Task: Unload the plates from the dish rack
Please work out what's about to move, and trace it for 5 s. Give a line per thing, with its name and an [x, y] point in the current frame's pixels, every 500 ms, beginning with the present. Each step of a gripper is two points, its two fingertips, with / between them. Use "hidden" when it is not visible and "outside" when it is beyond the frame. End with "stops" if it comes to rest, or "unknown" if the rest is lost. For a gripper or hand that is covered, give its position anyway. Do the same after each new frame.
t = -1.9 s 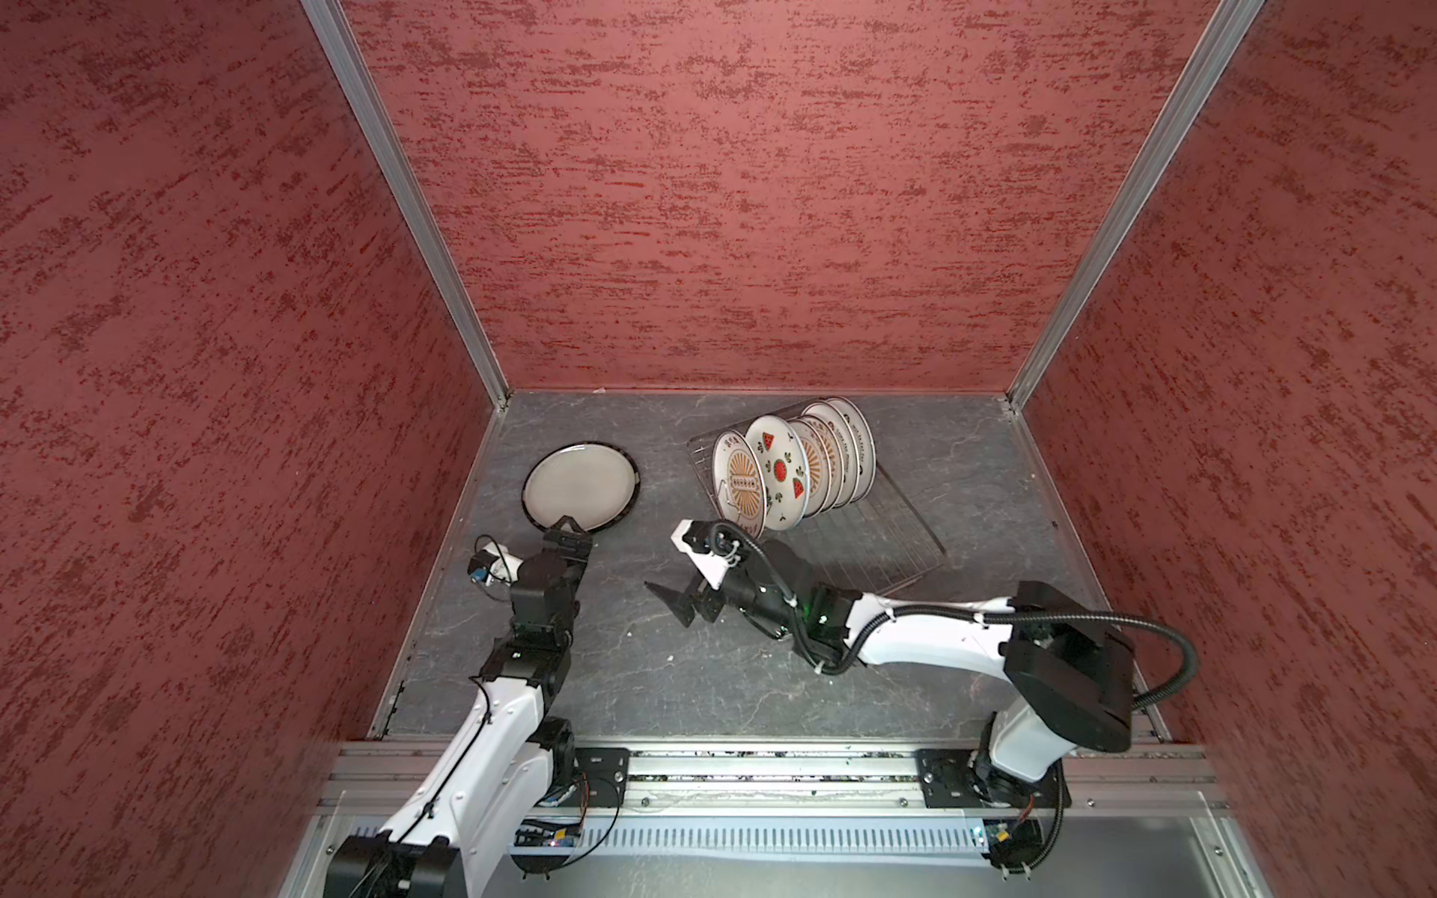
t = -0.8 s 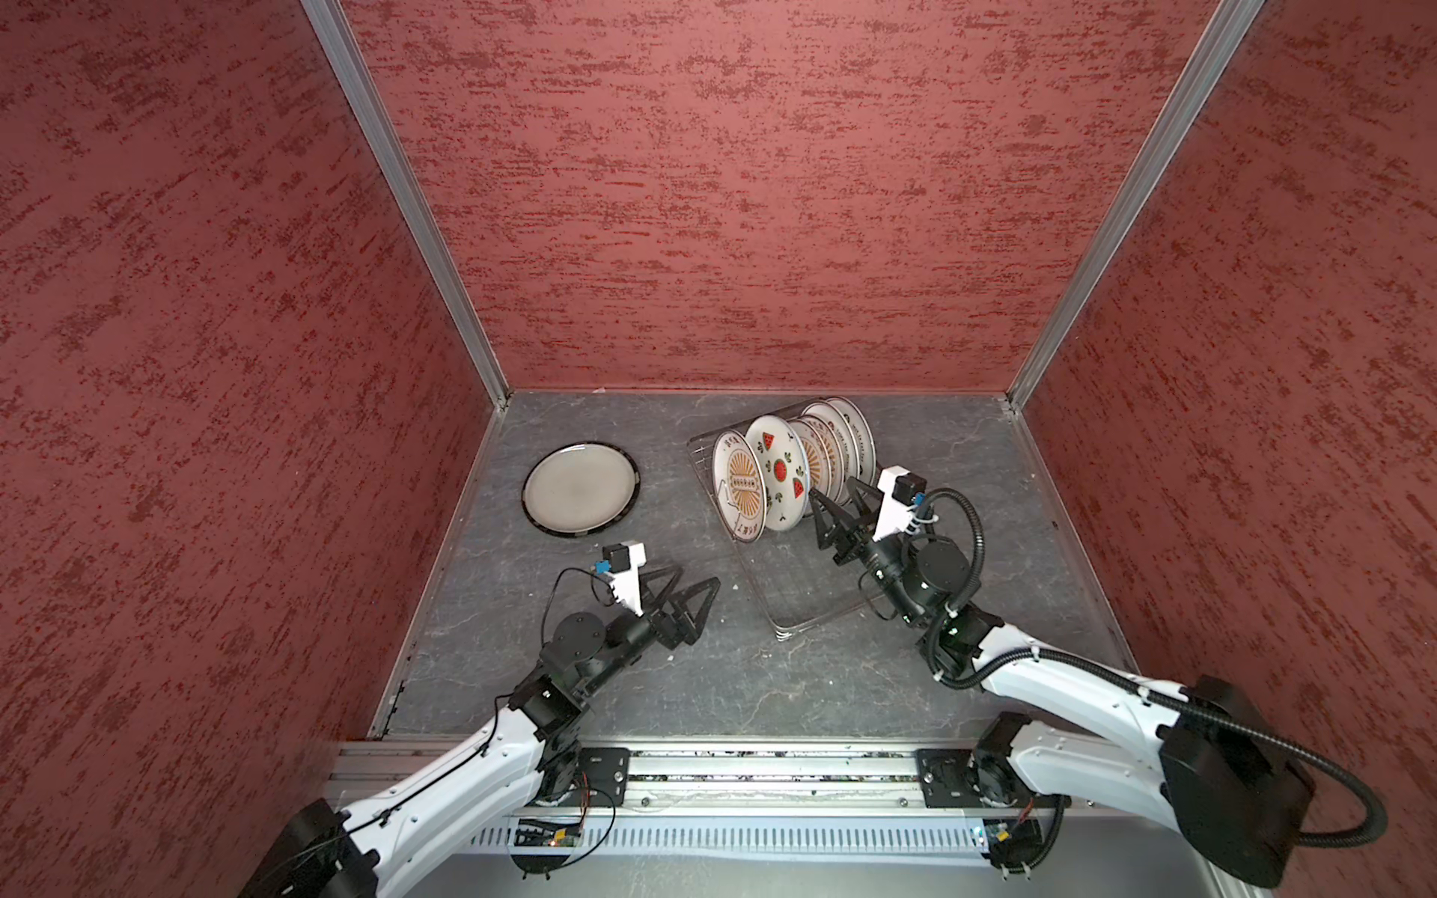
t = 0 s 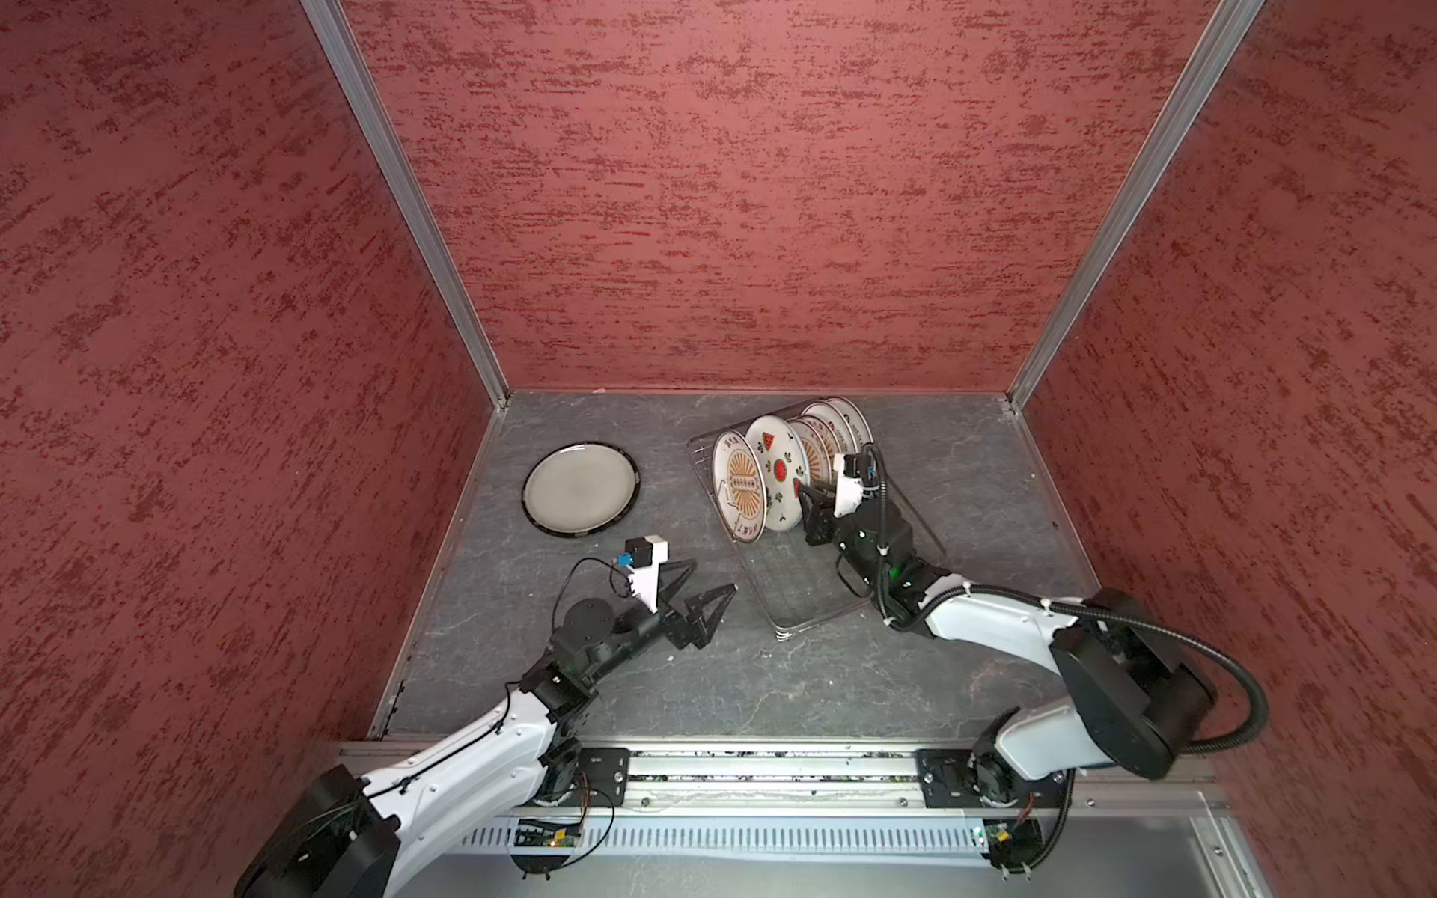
white plate with watermelon pattern: [777, 471] [777, 471] [774, 469] [770, 467] [767, 467] [765, 469] [771, 468] [780, 469] [800, 480] [824, 500] [839, 522]
robot's left gripper: [698, 563]/[733, 588] [695, 558]/[731, 583] [684, 552]/[722, 574] [671, 552]/[711, 569] [665, 551]/[706, 566] [663, 551]/[703, 564] [662, 550]/[701, 563] [658, 550]/[696, 563] [662, 552]/[699, 567] [677, 560]/[712, 580] [707, 556]/[732, 592]
robot's right gripper: [800, 486]/[817, 485] [785, 479]/[799, 479] [780, 479]/[794, 480] [778, 476]/[787, 477] [776, 479]/[783, 479] [776, 479]/[784, 478] [784, 477]/[792, 476] [794, 483]/[803, 481] [815, 493]/[824, 492] [841, 514]/[848, 512] [856, 531]/[861, 528]

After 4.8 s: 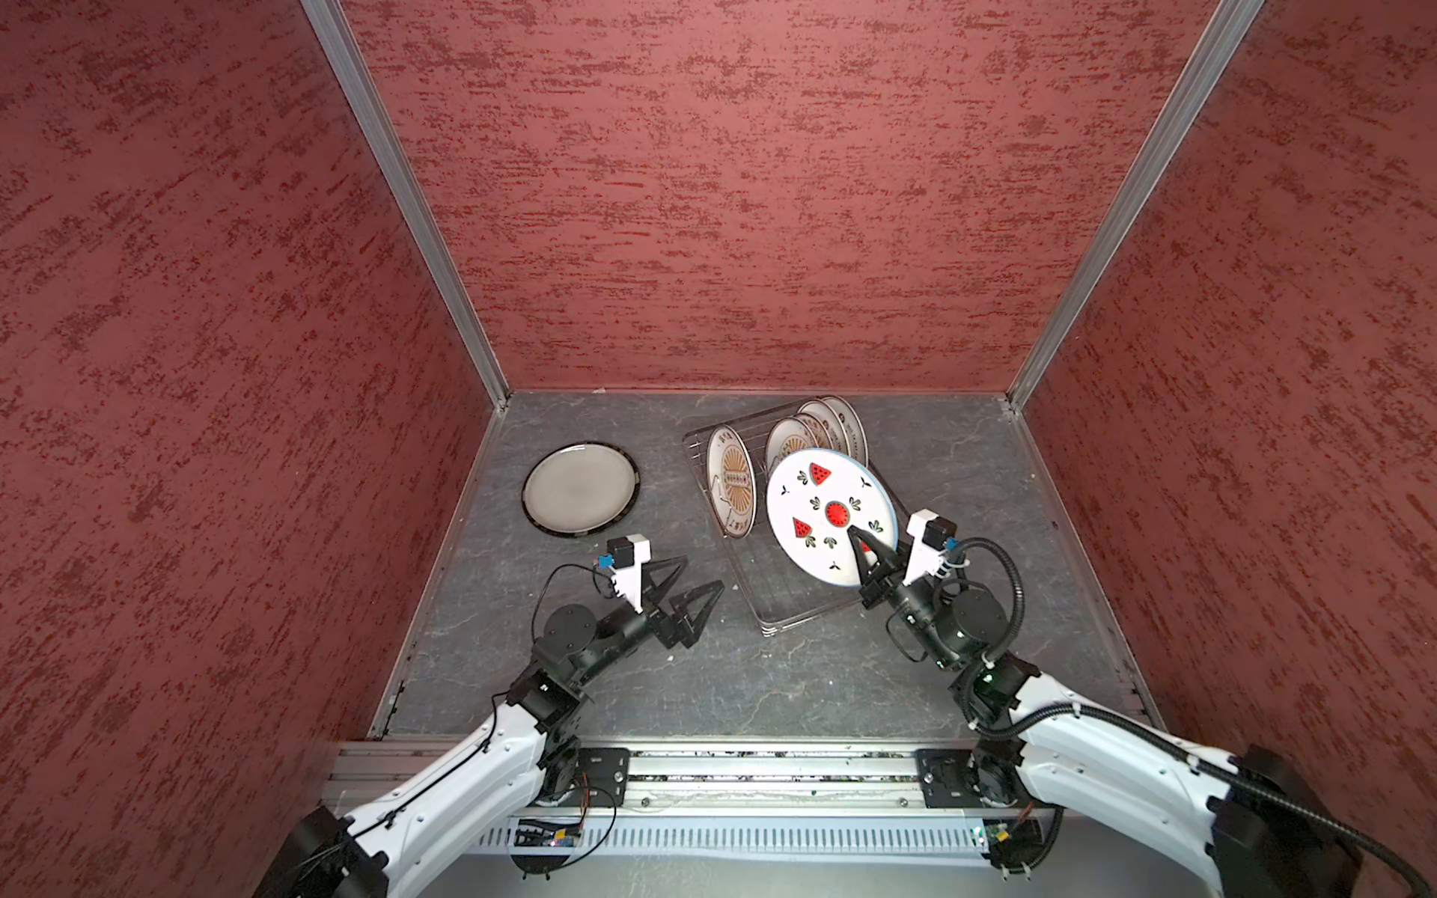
white plate with watermelon pattern: [831, 516] [836, 534] [817, 552] [807, 555] [798, 559] [794, 558] [791, 556] [782, 552] [735, 534] [688, 516] [642, 501]
robot's left gripper: [689, 560]/[722, 585] [717, 550]/[740, 592] [731, 556]/[755, 596] [739, 565]/[756, 590] [749, 568]/[758, 583] [755, 570]/[758, 575] [754, 569]/[757, 573] [747, 567]/[750, 570] [729, 563]/[732, 565] [674, 540]/[676, 541] [618, 533]/[621, 531]
robot's right gripper: [849, 529]/[855, 526] [857, 544]/[862, 542] [831, 560]/[832, 556] [822, 556]/[823, 551] [821, 556]/[821, 551] [819, 559]/[819, 553] [817, 559]/[818, 553] [811, 575]/[813, 536] [813, 561]/[820, 523] [805, 562]/[819, 523] [768, 576]/[791, 531]

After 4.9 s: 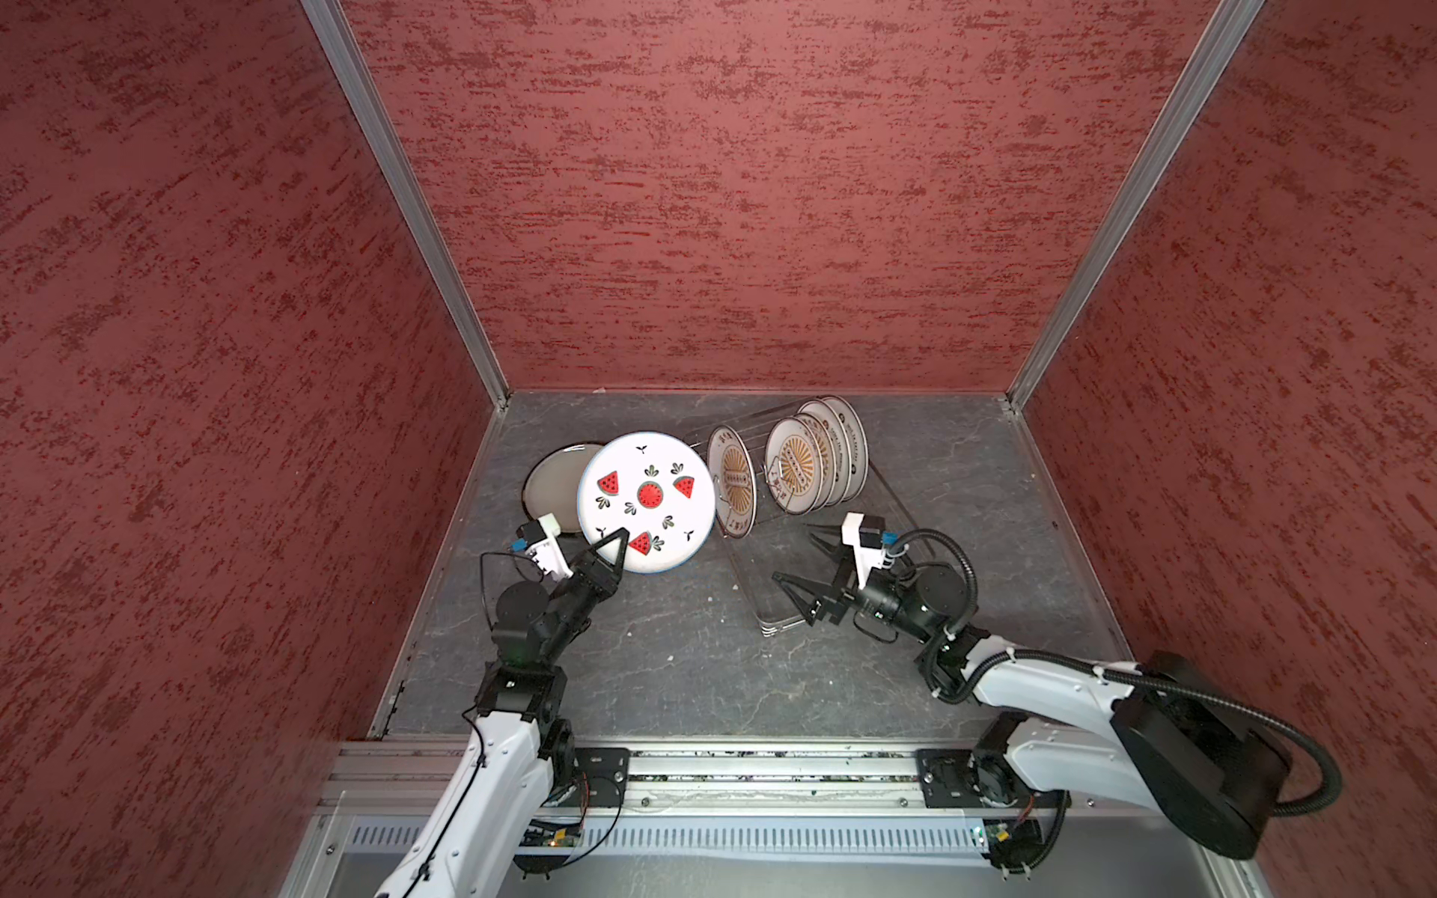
white plate with watermelon pattern: [647, 501] [609, 503] [583, 507] [568, 508] [566, 503] [566, 501] [567, 499] [571, 493] stops
robot's left gripper: [624, 533]/[626, 531] [592, 535]/[594, 532] [570, 540]/[571, 536] [562, 544]/[563, 540] [564, 539]/[565, 534] [563, 531]/[563, 526] [563, 526]/[563, 521] [565, 519]/[565, 511] [563, 529]/[564, 513] stops
robot's right gripper: [773, 575]/[797, 530] [710, 573]/[738, 524] [676, 570]/[706, 524] [655, 574]/[687, 528] [653, 572]/[685, 527] [646, 580]/[675, 534] stops

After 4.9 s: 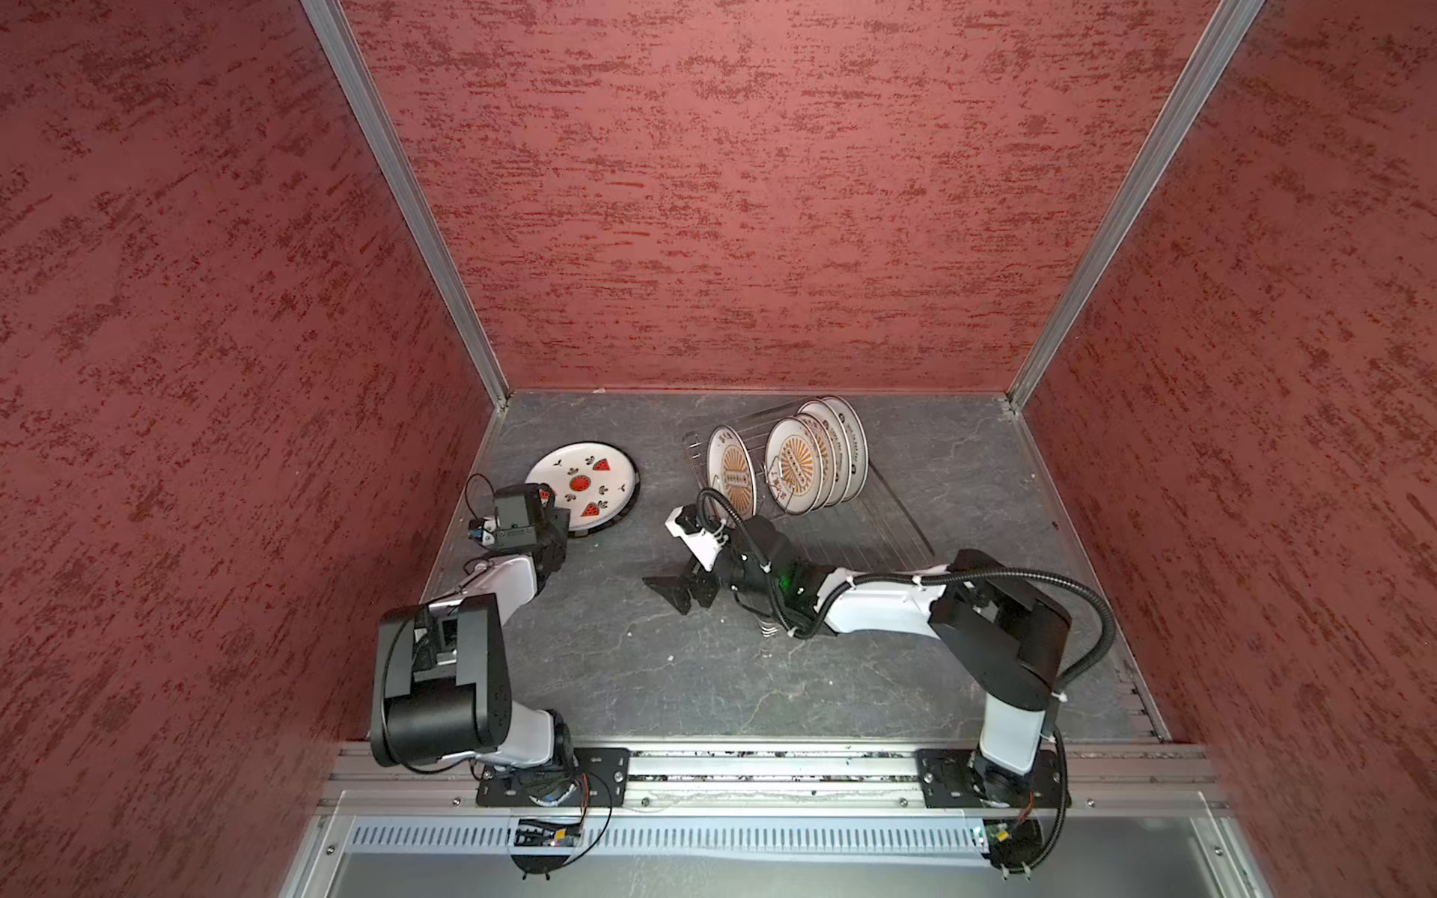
robot's left gripper: [555, 535]/[558, 510] [549, 539]/[555, 496] [553, 540]/[571, 495] [604, 518]/[634, 504] [652, 547]/[687, 557] [679, 553]/[711, 574] [686, 553]/[718, 575] [689, 555]/[721, 576] [698, 553]/[732, 571] [710, 552]/[743, 570] [712, 552]/[745, 570]
robot's right gripper: [645, 580]/[674, 534] [646, 583]/[675, 537] [648, 602]/[674, 549] [690, 589]/[725, 537] [769, 530]/[815, 499] [832, 503]/[881, 493] [833, 472]/[868, 469] [836, 469]/[859, 467] [838, 446]/[856, 445] [830, 454]/[845, 453] [840, 448]/[858, 447]

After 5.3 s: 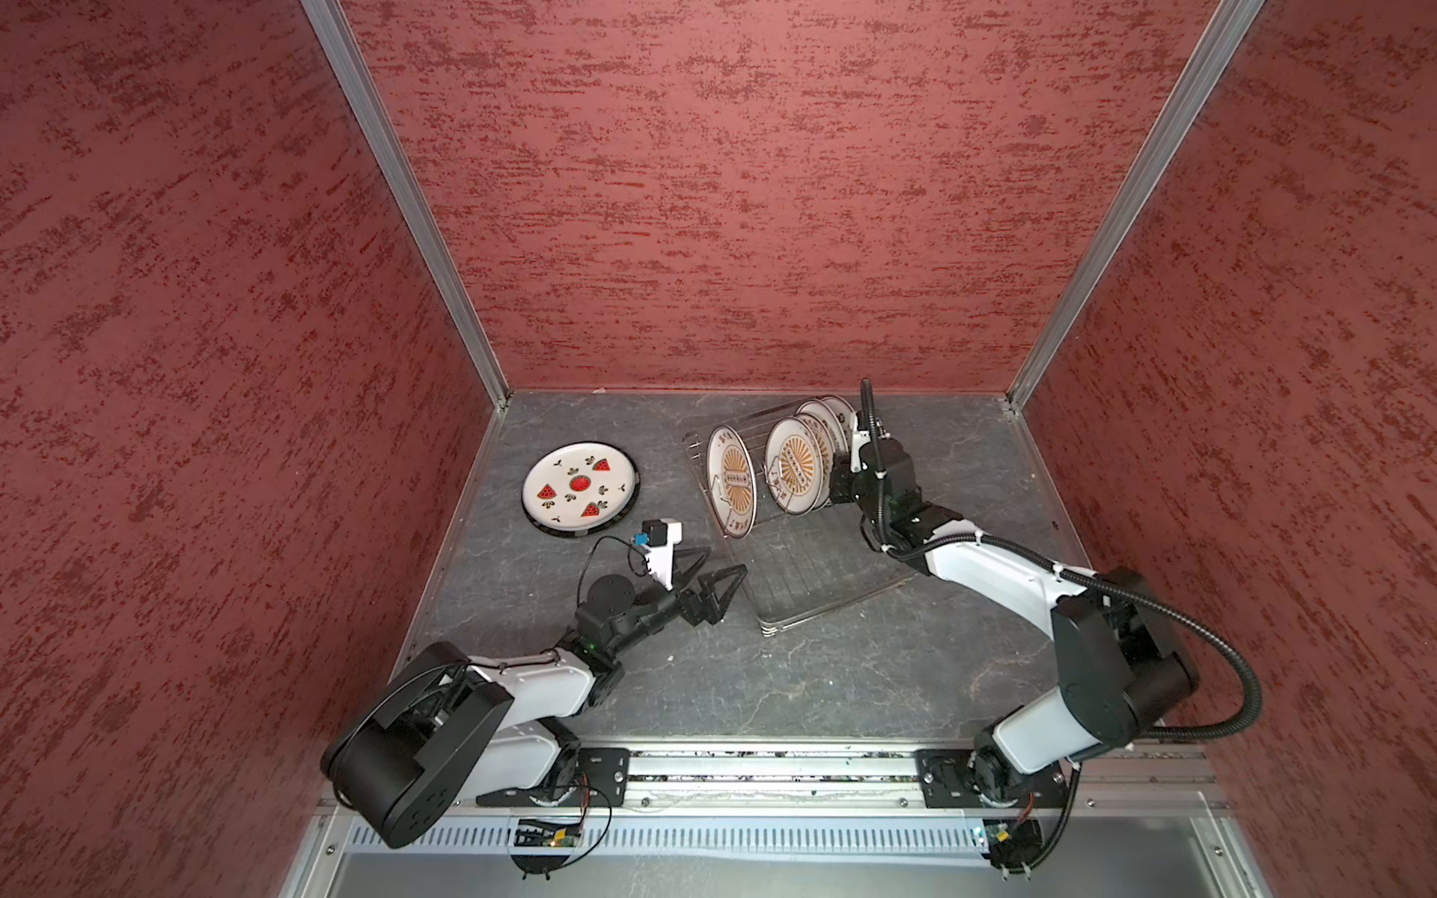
white plate with red characters: [826, 451] [826, 451] [824, 451] [824, 451] [830, 437] [841, 428] [857, 446] [836, 496] [797, 548] [786, 552] [775, 559]
robot's left gripper: [712, 550]/[744, 569] [712, 548]/[744, 568] [712, 548]/[744, 568] [706, 544]/[738, 564] [699, 544]/[733, 562] [701, 549]/[735, 565] [697, 549]/[732, 567] [694, 555]/[723, 583] [699, 557]/[723, 591] [724, 565]/[735, 576] [731, 567]/[738, 573]
robot's right gripper: [837, 456]/[851, 455] [842, 451]/[849, 451] [834, 451]/[847, 451] [842, 453]/[847, 453] [852, 439]/[856, 439] [869, 432]/[873, 431] [895, 455]/[899, 455] [891, 511]/[894, 509] [839, 547]/[840, 545] [830, 548]/[831, 546] [817, 555]/[818, 553]

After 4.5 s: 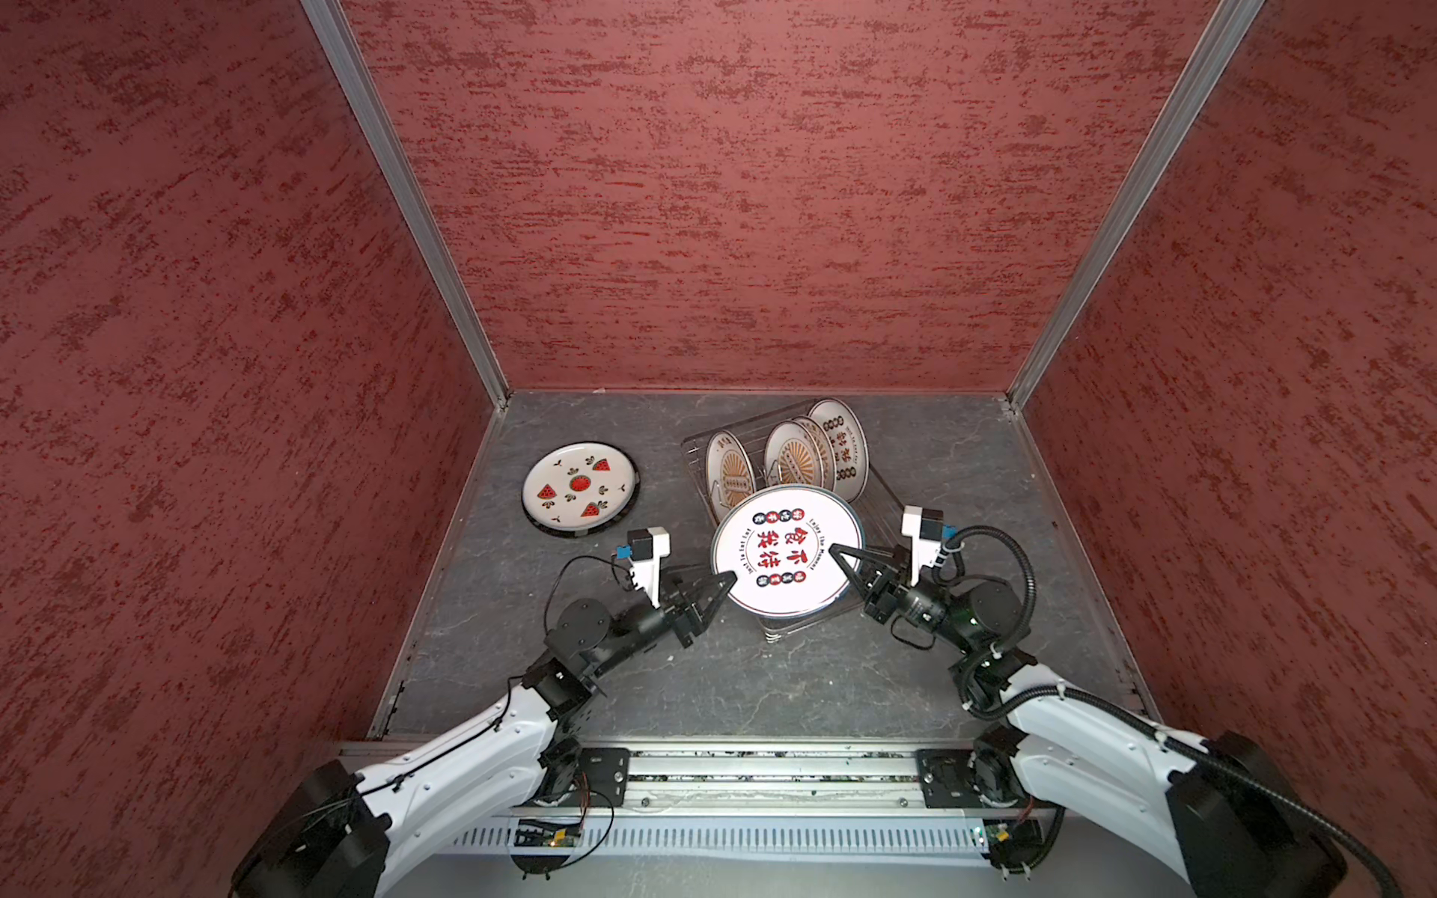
white plate with red characters: [786, 552] [775, 559] [769, 555] [759, 551] [720, 532] [665, 524] [638, 545] [642, 577] stops
robot's left gripper: [724, 565]/[735, 576] [731, 567]/[738, 573] [730, 566]/[732, 568] [725, 567]/[727, 568] [686, 549]/[688, 549] [641, 555]/[643, 554] [618, 581]/[619, 578] [624, 607]/[625, 604] [633, 607]/[633, 603] [626, 615]/[633, 591] [611, 612]/[622, 577]
robot's right gripper: [830, 548]/[831, 546] [817, 555]/[818, 553] [807, 549]/[809, 546] [792, 558]/[806, 532] [807, 552]/[827, 523] [798, 561]/[820, 530] [746, 590]/[769, 545] [715, 598]/[741, 551] stops

